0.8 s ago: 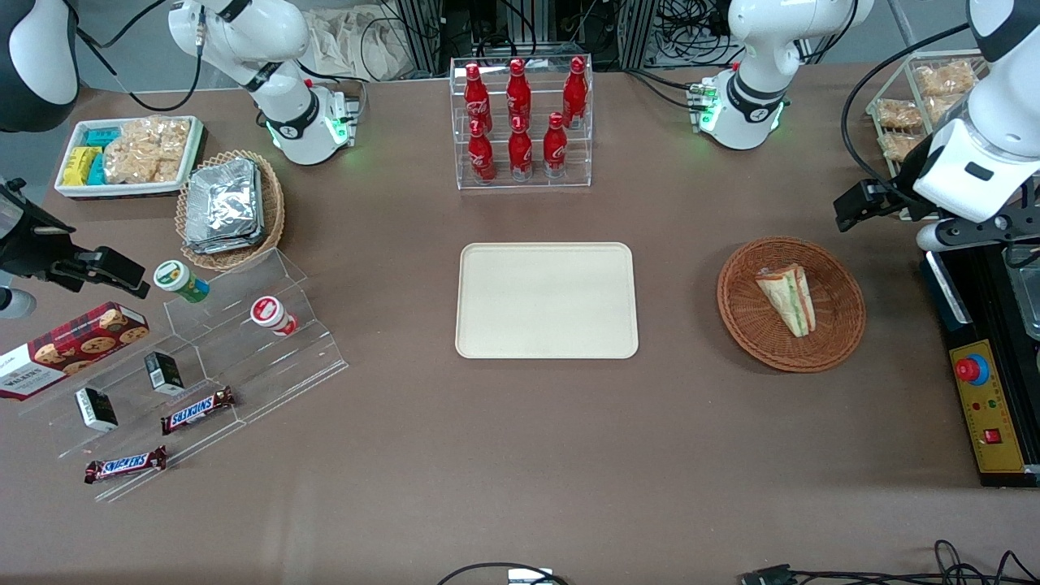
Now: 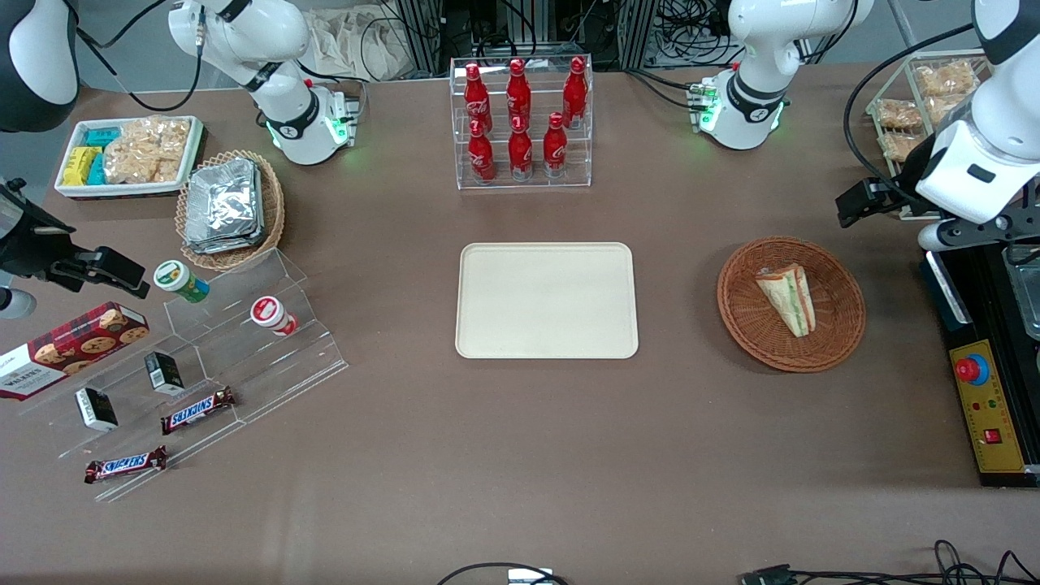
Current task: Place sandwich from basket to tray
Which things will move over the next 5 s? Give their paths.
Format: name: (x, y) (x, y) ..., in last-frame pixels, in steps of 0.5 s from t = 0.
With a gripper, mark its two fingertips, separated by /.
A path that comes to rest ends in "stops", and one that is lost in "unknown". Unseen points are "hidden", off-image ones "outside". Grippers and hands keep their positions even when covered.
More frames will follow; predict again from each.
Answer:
wrapped triangular sandwich: (788, 299) (788, 299) (788, 299) (788, 299) (788, 299) (791, 296) (843, 250) (881, 204) (778, 217) (683, 234) (624, 260)
gripper: (844, 222)/(910, 210) (826, 249)/(881, 229) (800, 282)/(840, 259) (775, 302)/(810, 279) (769, 304)/(801, 284) (781, 295)/(793, 287) (830, 247)/(842, 241) (901, 185)/(911, 182) (792, 195)/(802, 193) (644, 203)/(654, 200) (610, 237)/(618, 235)

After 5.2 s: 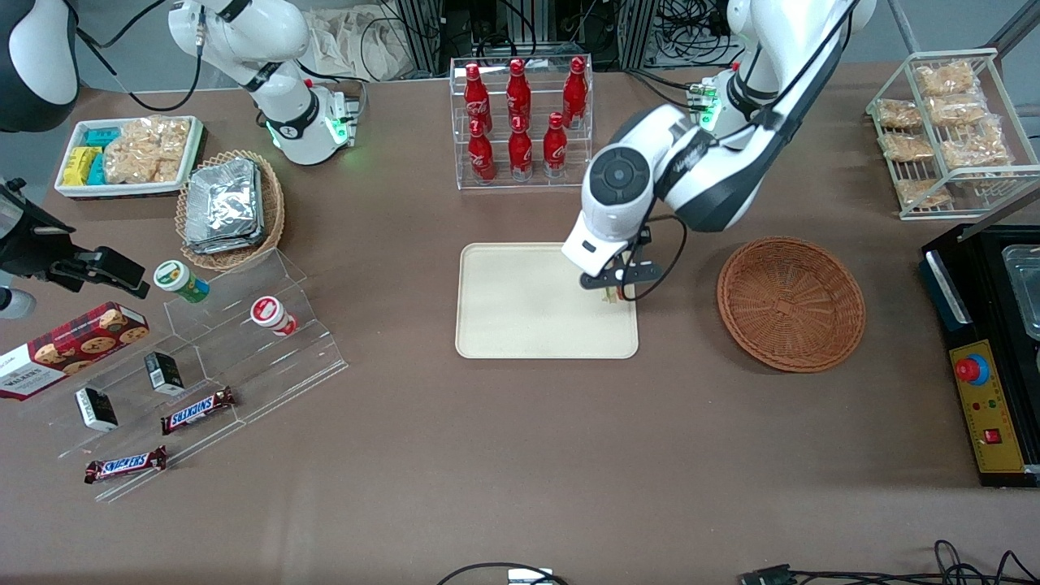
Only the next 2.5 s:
wrapped triangular sandwich: (613, 273) (608, 290) (606, 298) stops
gripper: (605, 255)/(613, 254) (604, 282)/(611, 282) (602, 288)/(611, 288) (590, 289)/(629, 288) (608, 292)/(654, 288) (751, 275)/(808, 268)

